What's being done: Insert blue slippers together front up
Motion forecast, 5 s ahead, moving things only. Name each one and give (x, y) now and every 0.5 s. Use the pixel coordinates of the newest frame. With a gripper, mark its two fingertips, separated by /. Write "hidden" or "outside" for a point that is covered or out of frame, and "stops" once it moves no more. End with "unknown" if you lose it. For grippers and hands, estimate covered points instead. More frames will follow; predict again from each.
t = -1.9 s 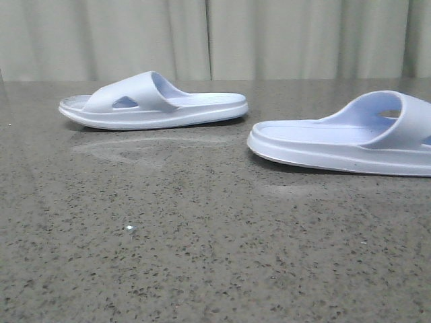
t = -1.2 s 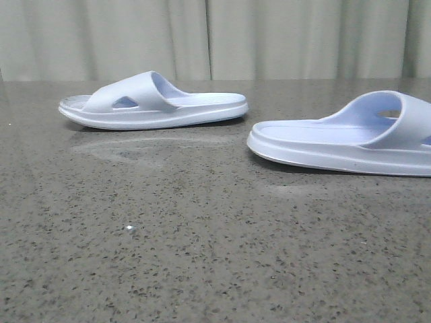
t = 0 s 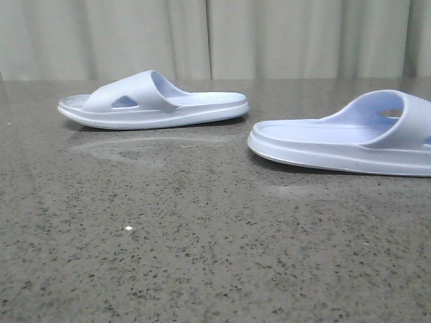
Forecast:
light blue slipper: (154, 106) (154, 106) (154, 106) (154, 106) (154, 106) (154, 106) (154, 106) (154, 106) (154, 106) (151, 105) (133, 100)
light blue slipper: (370, 139) (370, 139) (370, 139) (370, 139) (370, 139) (366, 138) (362, 137) (363, 134) (363, 134) (360, 127) (342, 93)
left gripper: outside outside outside outside outside outside outside (35, 63)/(10, 79) (73, 90)/(52, 110) (84, 96)/(66, 116) (61, 89)/(45, 103)

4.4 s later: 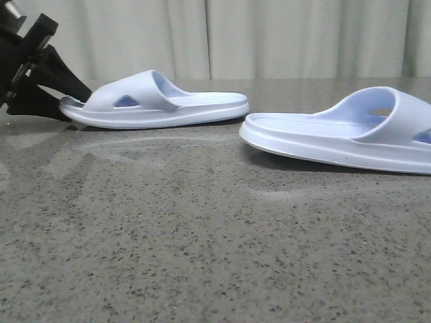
light blue slipper: (155, 106) (137, 101) (119, 96) (128, 87) (138, 79) (155, 85) (168, 102) (160, 101) (152, 99) (169, 104) (175, 107)
light blue slipper: (363, 134) (346, 100) (329, 66) (313, 62) (297, 59) (268, 67) (252, 78) (230, 78) (211, 79) (225, 80) (230, 80)
left gripper: (89, 97)/(70, 118) (66, 90)/(49, 106) (43, 83)/(28, 93) (54, 76)/(39, 86) (65, 68)/(50, 79) (82, 69)/(67, 80) (92, 83)/(76, 94) (88, 80)/(72, 89) (85, 75)/(69, 83) (100, 73)/(77, 97) (97, 40)/(73, 68)
right gripper: outside outside (425, 48)/(430, 62) (399, 47)/(410, 59) (372, 45)/(389, 56) (342, 58)/(359, 69) (327, 68)/(343, 78) (294, 68)/(310, 76) (266, 69)/(281, 77) (314, 38)/(324, 52) (352, 7)/(361, 23)

